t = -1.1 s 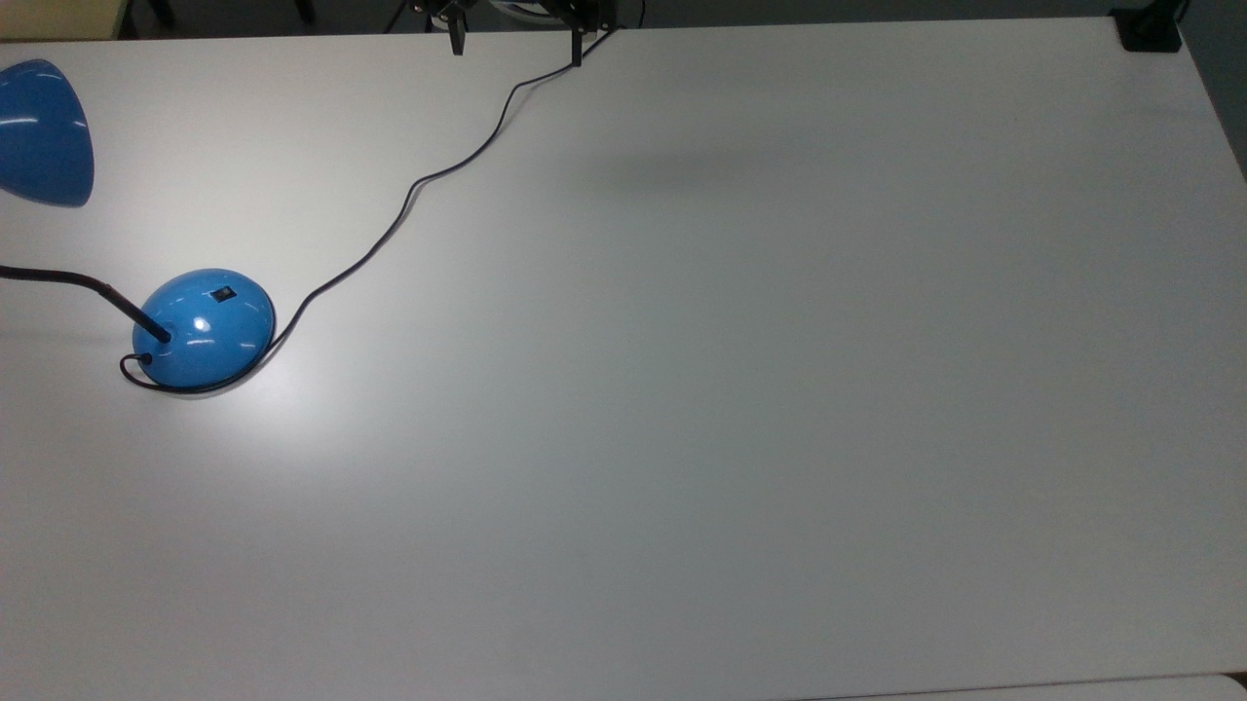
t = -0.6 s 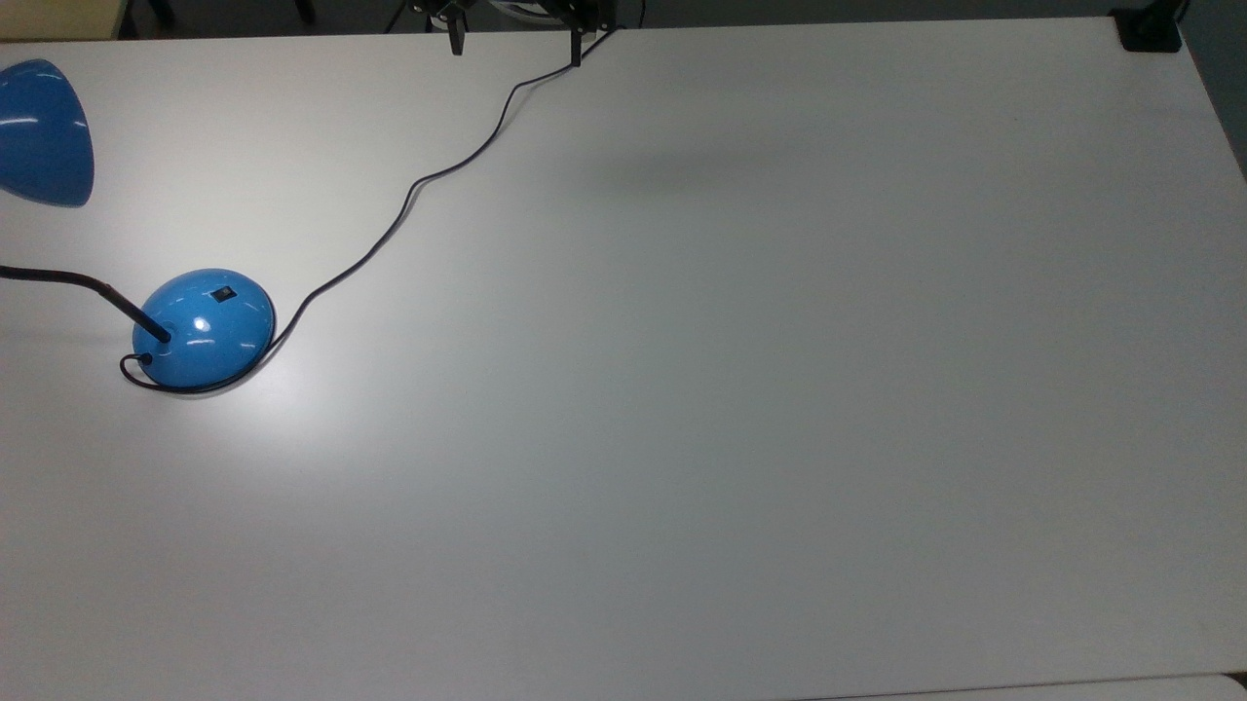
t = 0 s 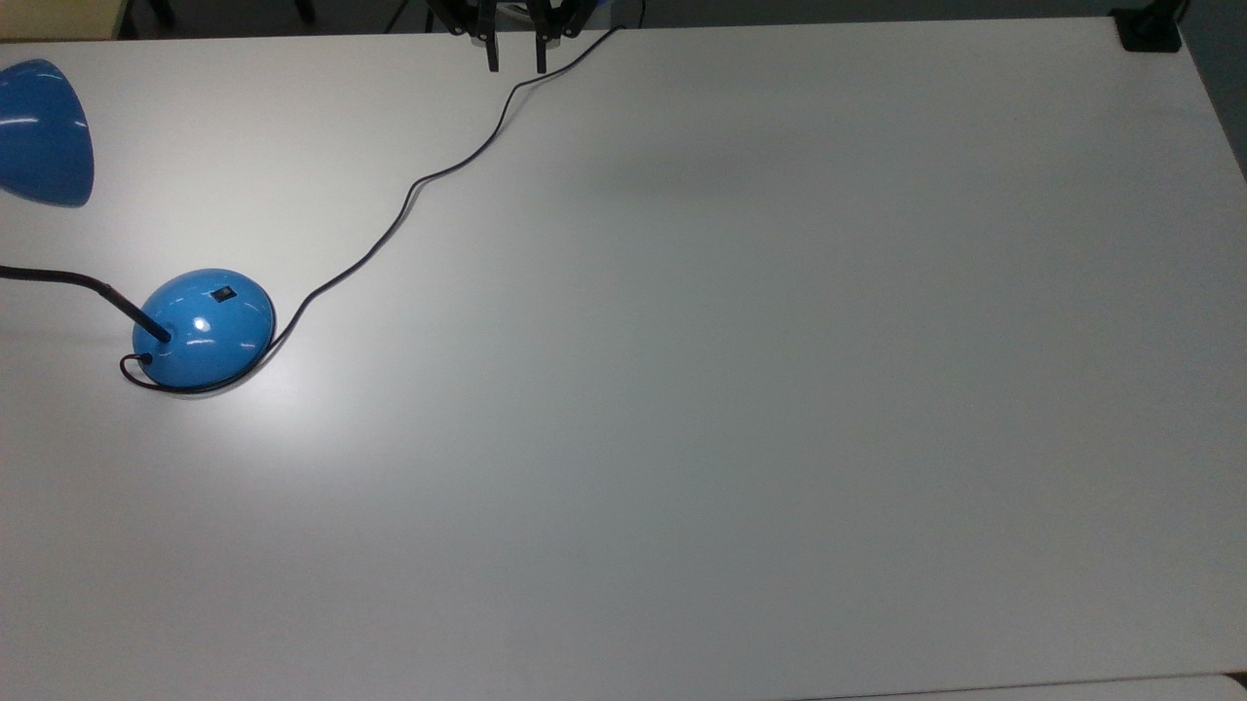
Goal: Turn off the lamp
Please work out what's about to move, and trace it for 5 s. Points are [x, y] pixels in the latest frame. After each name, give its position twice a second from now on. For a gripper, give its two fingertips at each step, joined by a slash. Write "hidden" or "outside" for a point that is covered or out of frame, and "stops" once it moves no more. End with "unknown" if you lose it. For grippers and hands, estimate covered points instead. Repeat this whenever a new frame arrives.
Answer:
gripper: [494, 61]/[539, 61] [495, 62]/[496, 62] [377, 120]/[378, 120] [325, 207]/[326, 208] [272, 262]/[272, 262] [239, 270]/[240, 271] [229, 287]/[230, 287] [233, 289]/[233, 289] [234, 288]/[235, 289] [328, 265]/[329, 265] [503, 201]/[509, 203]

